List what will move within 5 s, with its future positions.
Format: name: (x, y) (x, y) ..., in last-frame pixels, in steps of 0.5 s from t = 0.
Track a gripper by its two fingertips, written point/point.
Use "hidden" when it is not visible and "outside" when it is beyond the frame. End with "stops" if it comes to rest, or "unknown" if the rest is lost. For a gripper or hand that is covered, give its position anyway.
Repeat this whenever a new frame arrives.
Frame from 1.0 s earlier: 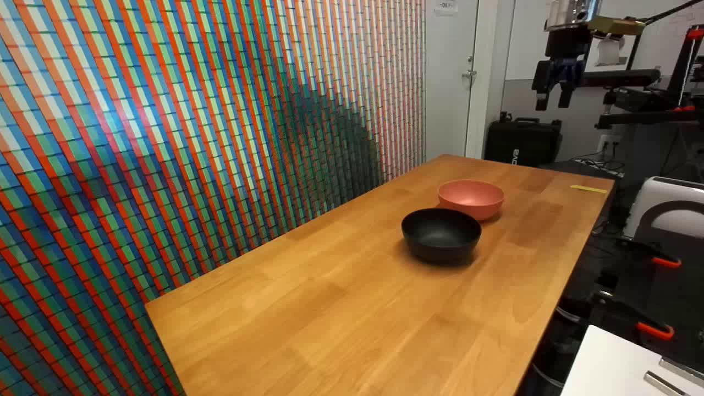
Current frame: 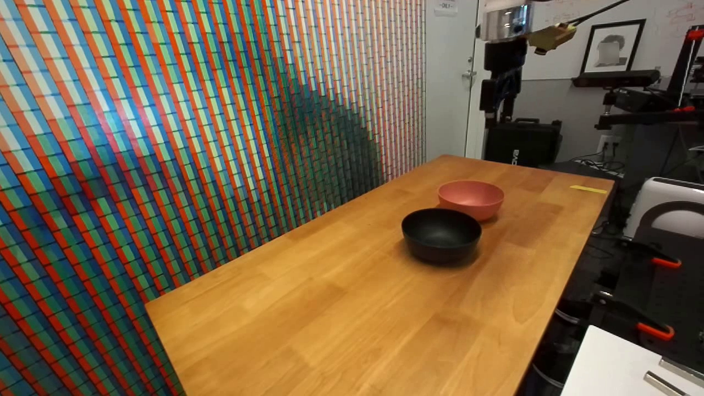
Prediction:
black bowl: (441, 235) (441, 235) (441, 235) (438, 234) (416, 218) (421, 189) (439, 160) (468, 170) (474, 180) (468, 194) (464, 200)
gripper: (506, 116)/(491, 128) (450, 175)/(445, 196) (426, 237)/(427, 264) (417, 248)/(417, 258) (414, 241)/(414, 243) (413, 204)/(413, 205) (430, 173)/(429, 174) (461, 188)/(460, 189) (463, 199)/(462, 200) (460, 202)/(456, 209) (452, 170)/(441, 189)

